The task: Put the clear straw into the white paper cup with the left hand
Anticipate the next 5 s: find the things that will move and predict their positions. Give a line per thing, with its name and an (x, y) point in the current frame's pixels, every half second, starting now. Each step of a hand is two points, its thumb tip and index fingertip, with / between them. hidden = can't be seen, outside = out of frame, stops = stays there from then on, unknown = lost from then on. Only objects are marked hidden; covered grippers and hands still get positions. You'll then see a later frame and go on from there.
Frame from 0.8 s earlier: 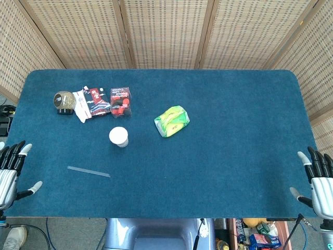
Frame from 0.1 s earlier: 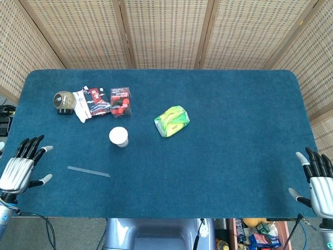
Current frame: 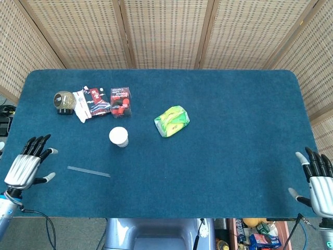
clear straw: (89, 171) (89, 171) (89, 171) (89, 171) (89, 172) (86, 169) (84, 137) (96, 123) (109, 128) (115, 128) (120, 126)
left robot hand: (54, 174)/(57, 152) (67, 176)/(71, 162) (71, 173)/(74, 164) (74, 172)/(77, 165) (75, 170)/(77, 165) (72, 166)/(73, 162) (70, 131)/(72, 126) (84, 115)/(86, 109) (102, 116)/(105, 111) (112, 117)/(116, 112) (118, 116)/(121, 111)

